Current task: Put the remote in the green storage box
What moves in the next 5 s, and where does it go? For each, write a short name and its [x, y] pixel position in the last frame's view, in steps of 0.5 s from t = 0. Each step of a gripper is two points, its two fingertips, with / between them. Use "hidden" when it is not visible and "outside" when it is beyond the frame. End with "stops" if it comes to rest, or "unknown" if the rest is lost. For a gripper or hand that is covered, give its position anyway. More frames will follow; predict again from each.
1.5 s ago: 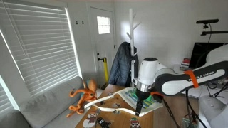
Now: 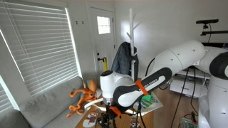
black remote control: [103, 123] [103, 123] [103, 123] hidden hidden [118, 109] [130, 100] [132, 96] [141, 92] [147, 89] [148, 89]
robot gripper: [102, 124]/[113, 119] [100, 125]/[111, 121] [99, 127]/[109, 123] [100, 126]/[108, 124] [104, 122]/[109, 120] [116, 110]/[120, 109] [128, 101]/[132, 100] [130, 98]/[134, 96] [139, 93]/[143, 92] [145, 90]/[149, 89] [146, 90]/[150, 89]

